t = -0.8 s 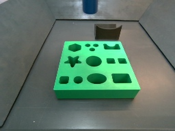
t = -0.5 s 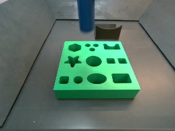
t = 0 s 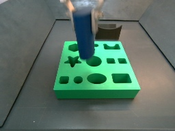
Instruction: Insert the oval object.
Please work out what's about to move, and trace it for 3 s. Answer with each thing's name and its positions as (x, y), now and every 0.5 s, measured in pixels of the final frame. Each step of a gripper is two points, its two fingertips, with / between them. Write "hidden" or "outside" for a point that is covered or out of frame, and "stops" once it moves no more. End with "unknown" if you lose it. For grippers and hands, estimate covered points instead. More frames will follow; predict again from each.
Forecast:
blue oval peg: (84, 33) (94, 56) (98, 64) (98, 63) (98, 63) (98, 64) (96, 71)
gripper: (93, 30)/(77, 29) (102, 55)/(87, 53) (108, 65)/(94, 60) (104, 67)/(94, 59) (103, 66)/(96, 57) (99, 67)/(97, 57) (95, 71)/(95, 61)

